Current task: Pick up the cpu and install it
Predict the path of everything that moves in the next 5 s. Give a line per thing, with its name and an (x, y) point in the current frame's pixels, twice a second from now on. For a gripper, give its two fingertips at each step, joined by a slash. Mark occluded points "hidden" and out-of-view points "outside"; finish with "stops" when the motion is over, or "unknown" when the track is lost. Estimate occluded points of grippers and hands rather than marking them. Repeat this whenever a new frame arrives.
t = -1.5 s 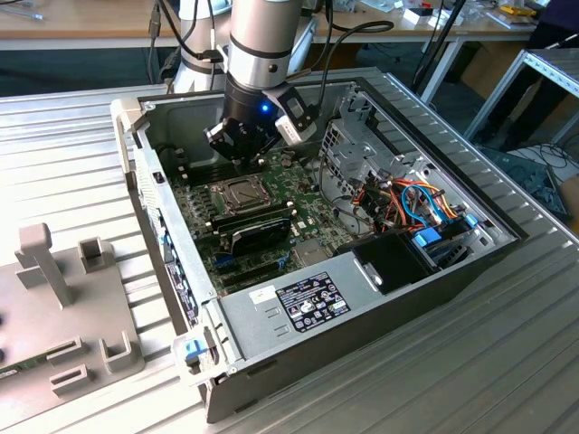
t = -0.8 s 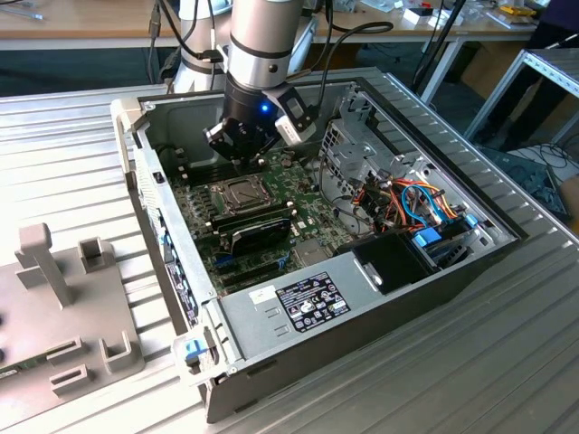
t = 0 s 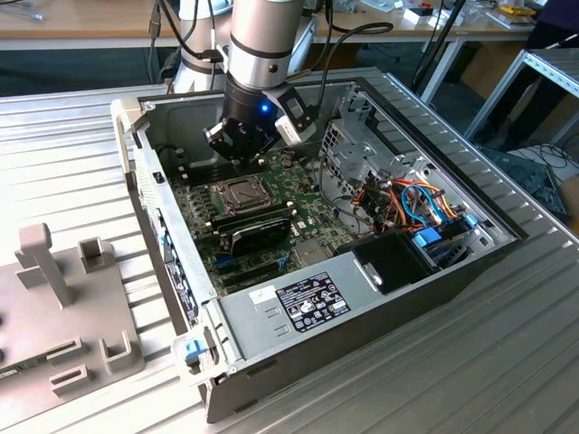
gripper: (242, 169)/(241, 169) (245, 168)/(245, 168) (250, 167)/(249, 167) (253, 172)/(252, 172) (257, 179)/(256, 179) stops

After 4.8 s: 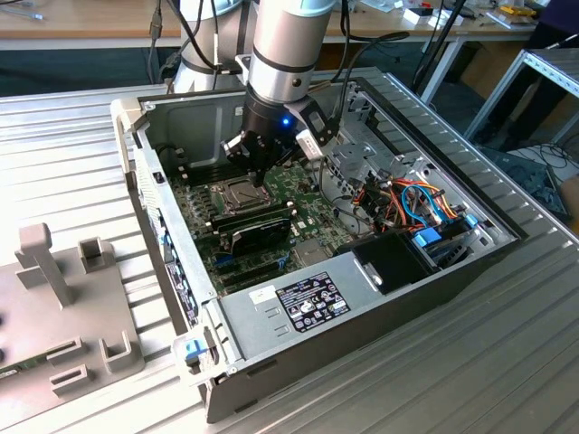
gripper: (258, 180)/(257, 181) (260, 184)/(259, 184) (259, 186)/(259, 186) (259, 188)/(259, 188) (258, 190)/(258, 190) (258, 191)/(258, 191) (257, 192)/(256, 193) (255, 193)/(255, 193) (254, 195)/(253, 195) (249, 198)/(249, 198) (248, 199)/(247, 199)

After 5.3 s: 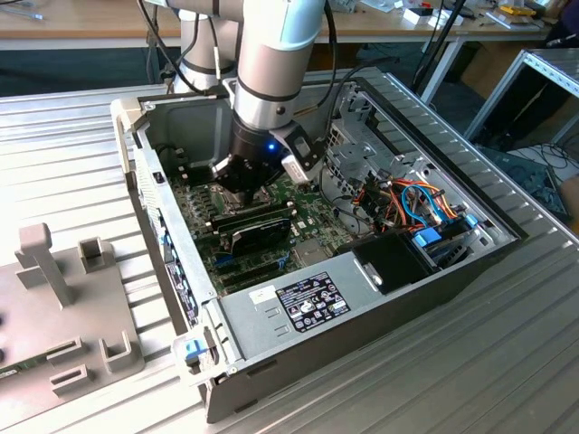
gripper: (247, 199)/(247, 199) (240, 202)/(240, 202) (234, 203)/(233, 203) (232, 204)/(231, 204) stops

